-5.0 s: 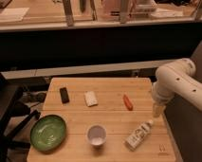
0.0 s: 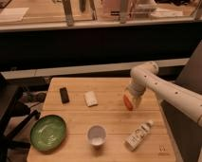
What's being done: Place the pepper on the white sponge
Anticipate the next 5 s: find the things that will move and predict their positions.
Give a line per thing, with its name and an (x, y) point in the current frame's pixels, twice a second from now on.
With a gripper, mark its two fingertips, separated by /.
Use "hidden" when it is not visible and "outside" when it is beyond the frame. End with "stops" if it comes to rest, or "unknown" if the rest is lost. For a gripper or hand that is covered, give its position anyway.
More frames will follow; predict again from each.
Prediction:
red-orange pepper: (128, 102) (127, 102) (127, 101) (126, 101) (126, 101) (125, 100) (124, 100) (124, 99) (123, 99) stops
robot's right gripper: (136, 108)/(127, 91) (137, 110)/(127, 93) (137, 111)/(127, 94) (137, 112)/(127, 96) (137, 113)/(127, 97) (137, 114)/(127, 98) (136, 113)/(128, 99) (134, 108)/(129, 101) (127, 102)/(127, 101) (123, 102)/(121, 99) (120, 99)/(119, 98)

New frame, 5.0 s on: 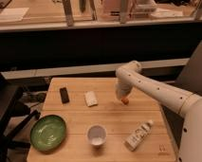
robot's right gripper: (120, 99)/(119, 98) (120, 99)/(117, 96) (122, 101)/(114, 92) (122, 101)/(112, 90) (122, 101)/(111, 88) (125, 102)/(113, 87) (125, 103)/(114, 88) (126, 104)/(115, 89) (127, 104)/(117, 90) (128, 105)/(118, 90) (128, 106)/(118, 91)

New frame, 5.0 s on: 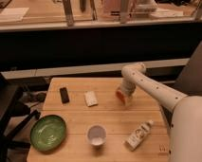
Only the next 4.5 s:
robot's right gripper: (128, 106)/(118, 91) (128, 106)/(119, 93) (126, 102)/(121, 94) (118, 98)/(117, 96) (120, 98)/(118, 95) (122, 100)/(114, 91) (120, 100)/(112, 90) (117, 97)/(112, 91) (117, 96)/(113, 91) (116, 96)/(111, 90)

